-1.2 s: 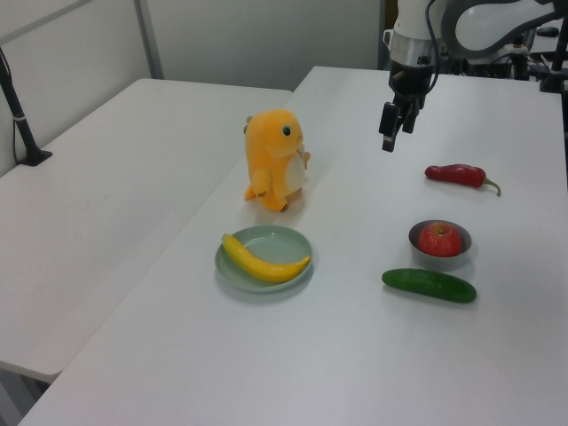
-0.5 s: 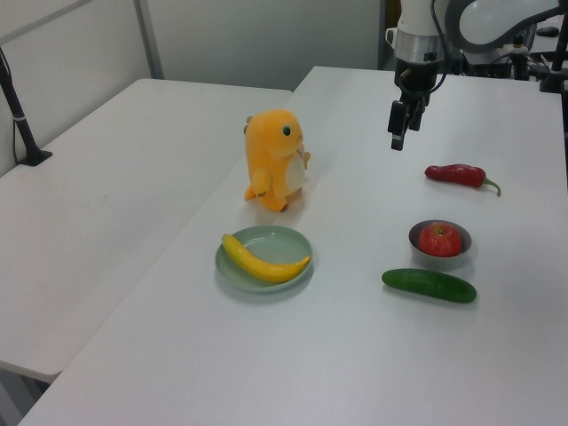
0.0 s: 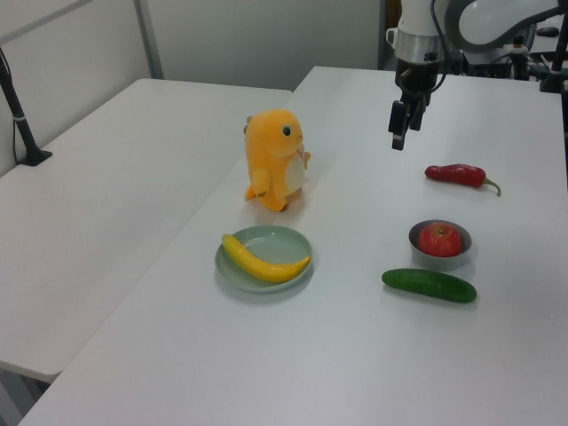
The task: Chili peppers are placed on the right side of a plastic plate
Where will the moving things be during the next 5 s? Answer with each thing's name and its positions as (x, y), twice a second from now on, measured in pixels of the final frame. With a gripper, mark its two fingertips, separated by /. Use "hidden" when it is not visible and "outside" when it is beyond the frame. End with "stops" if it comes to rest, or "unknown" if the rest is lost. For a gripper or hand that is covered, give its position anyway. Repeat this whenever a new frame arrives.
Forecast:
red chili pepper: (460, 176) (460, 176) (460, 176) (460, 176) (460, 176) (459, 176) (452, 172) (416, 165) (377, 178) (345, 189) (324, 185)
gripper: (414, 130)/(398, 147) (430, 125)/(412, 142) (465, 115)/(447, 132) (463, 143)/(449, 162) (468, 155)/(455, 176) (472, 171)/(462, 186) (462, 171)/(457, 180) (425, 165)/(421, 174) (387, 179)/(381, 188) (353, 196)/(345, 205) (334, 187)/(326, 195)

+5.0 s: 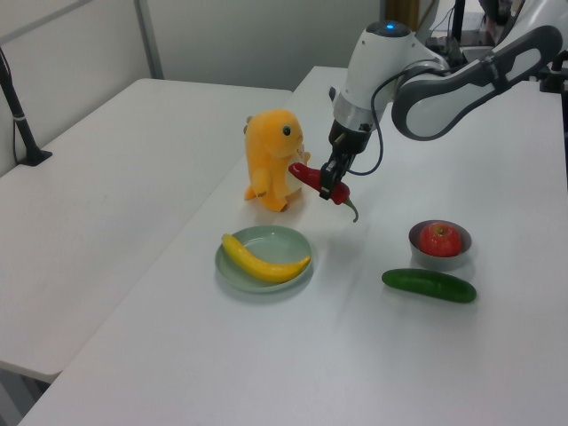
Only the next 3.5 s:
red chili pepper: (323, 185) (309, 192) (302, 202) (295, 216) stops
gripper: (333, 188)/(325, 195) (318, 194)/(311, 202) (310, 202)/(302, 210) (315, 194)/(297, 213) (321, 171)/(303, 190) (385, 123)/(367, 143) (420, 96)/(404, 113) (418, 102)/(400, 117)

